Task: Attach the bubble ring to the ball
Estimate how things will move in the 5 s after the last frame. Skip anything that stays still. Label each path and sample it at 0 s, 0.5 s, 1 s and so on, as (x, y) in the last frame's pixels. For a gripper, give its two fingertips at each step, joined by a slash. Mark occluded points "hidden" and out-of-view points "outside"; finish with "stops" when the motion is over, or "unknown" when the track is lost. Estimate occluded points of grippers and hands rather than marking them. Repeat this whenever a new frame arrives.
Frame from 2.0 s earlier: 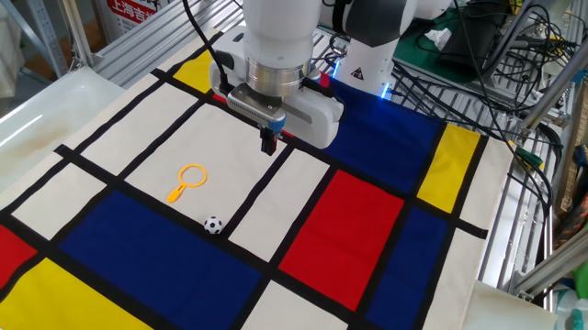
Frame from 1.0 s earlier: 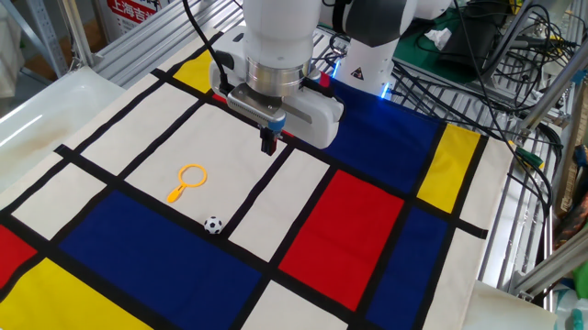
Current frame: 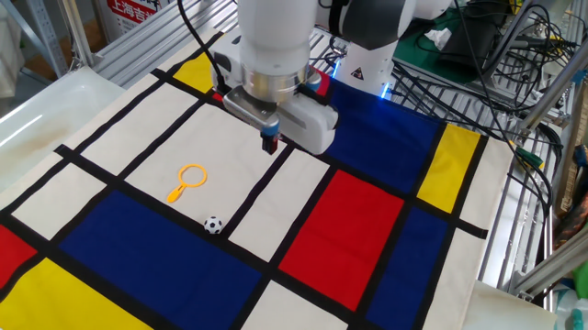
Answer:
gripper: (269, 150)/(269, 150) (267, 151)/(267, 151) (243, 152)/(243, 152) (232, 154)/(232, 154) (231, 155)/(231, 155) (231, 154)/(231, 154) (232, 154)/(232, 154) (223, 159)/(223, 159) (204, 169)/(204, 169) (203, 170)/(203, 170) (199, 173)/(200, 173)

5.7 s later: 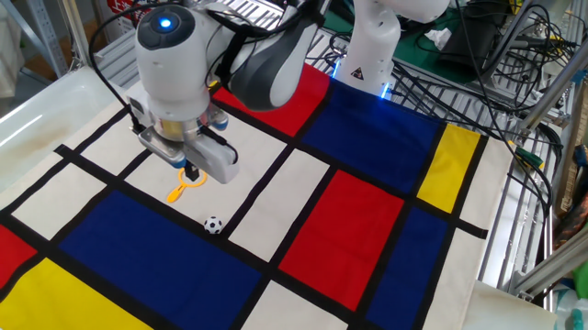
gripper: (192, 178)/(192, 178) (187, 179)/(187, 179) (188, 179)/(188, 179) (187, 179)/(187, 179) (190, 177)/(190, 177) (194, 174)/(194, 174) (194, 174)/(194, 174) (189, 175)/(189, 175) (184, 177)/(184, 177) (179, 179)/(179, 179) (180, 182)/(180, 182)

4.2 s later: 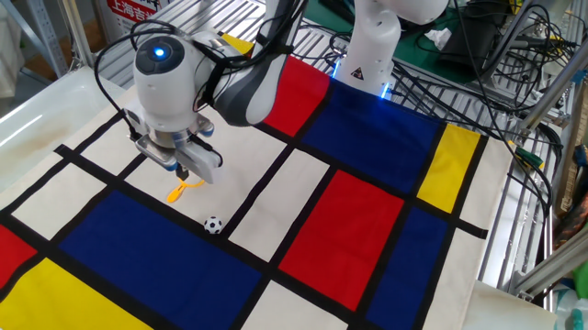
gripper: (183, 177)/(183, 177) (179, 179)/(180, 179) (179, 184)/(179, 184) (178, 187)/(178, 187) (178, 187)/(178, 187) (178, 187)/(178, 187) (178, 187)/(178, 187) (178, 187)/(178, 187) (178, 187)/(178, 187) (178, 187)/(179, 188) (164, 180)/(193, 199)

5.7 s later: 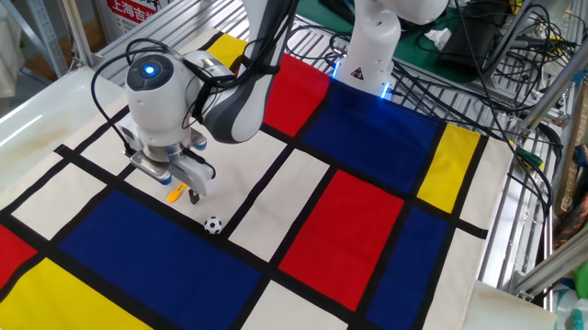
gripper: (165, 182)/(194, 201) (165, 183)/(194, 201) (165, 184)/(194, 202) (165, 184)/(194, 202) (165, 184)/(194, 202) (165, 184)/(194, 202) (165, 184)/(194, 202) (165, 184)/(194, 202) (165, 184)/(194, 202) (177, 192)/(181, 194) (178, 184)/(180, 185)

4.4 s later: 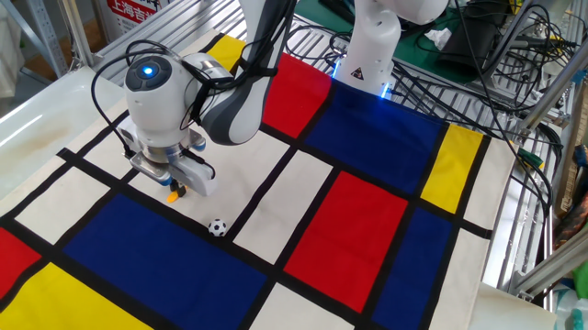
orange bubble ring wand: (188, 183) (188, 176) (190, 172) (191, 172) (193, 173) (196, 173) (200, 172) (202, 173) (201, 176) stops
gripper: (165, 184)/(194, 202) (178, 187)/(180, 188) (179, 182)/(181, 183) (181, 182)/(183, 183) (182, 182)/(184, 184) (184, 181)/(186, 183) (187, 178)/(189, 181) (188, 179)/(188, 181) (187, 180)/(188, 182) (187, 181)/(187, 184) (184, 183)/(184, 186)

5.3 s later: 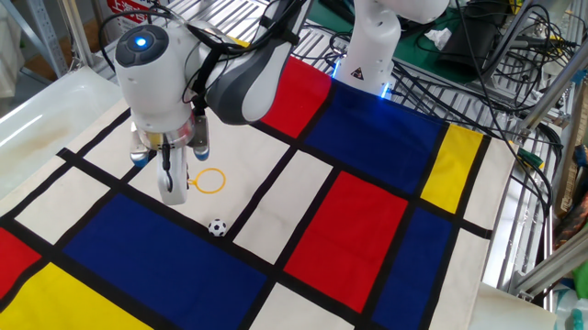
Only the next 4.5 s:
orange bubble ring wand: (198, 182) (199, 183) (199, 184) (202, 194) (204, 204) (207, 212) (206, 219) (206, 225) stops
gripper: (184, 183)/(184, 186) (186, 185)/(185, 188) (186, 186)/(186, 188) (189, 195)/(189, 197) (193, 206)/(193, 209) (193, 212)/(193, 214) (193, 224)/(193, 226) (193, 225)/(193, 228) stops

